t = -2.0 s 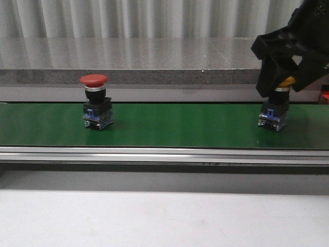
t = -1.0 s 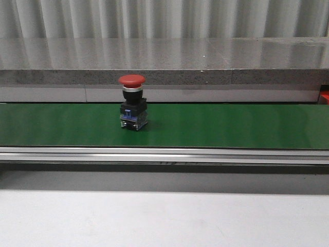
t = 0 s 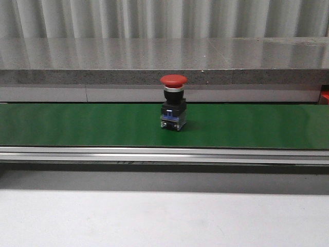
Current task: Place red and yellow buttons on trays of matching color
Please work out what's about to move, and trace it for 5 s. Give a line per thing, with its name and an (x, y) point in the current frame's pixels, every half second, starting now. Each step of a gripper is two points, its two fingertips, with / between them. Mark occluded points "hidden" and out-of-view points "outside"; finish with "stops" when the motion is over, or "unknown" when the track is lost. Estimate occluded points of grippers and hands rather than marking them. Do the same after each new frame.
red push button: (174, 102) (194, 102) (214, 103) (235, 103) (257, 103) (279, 103) hidden hidden hidden hidden hidden
robot's right gripper: outside outside outside outside outside outside (303, 73)/outside outside outside outside outside

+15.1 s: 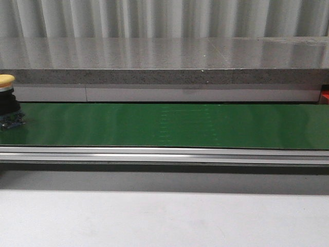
yellow push button with yellow tab: (6, 102) (25, 102) (43, 102) (62, 102) (81, 102) (100, 102) (120, 102) (139, 102) (159, 103) (179, 103) (199, 103)
red push button with yellow tab: hidden hidden hidden hidden hidden hidden hidden (0, 105) (2, 100) (18, 100) (36, 100)

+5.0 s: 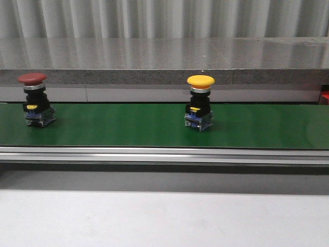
yellow push button with yellow tab: (199, 103) (220, 103) (237, 103) (253, 103) hidden hidden hidden hidden hidden hidden hidden
red push button with yellow tab: (37, 100) (56, 100) (74, 100) (92, 100) (110, 100) (130, 101) (150, 101) (169, 101) (188, 101) (207, 101) (228, 101)
robot's right gripper: outside outside (258, 84)/(291, 80) (247, 94)/(266, 91) (303, 59)/(326, 57) outside outside outside outside outside outside

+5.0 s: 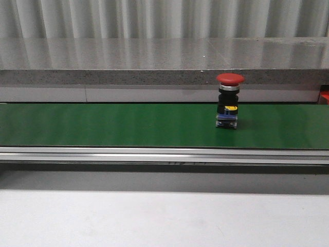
red push button with yellow tab: (228, 101) (249, 101) (270, 101) (291, 101) (310, 101) hidden hidden hidden hidden hidden hidden
robot's right gripper: outside outside outside (304, 72)/outside (294, 94)/(324, 95) (311, 87)/outside outside outside outside outside outside

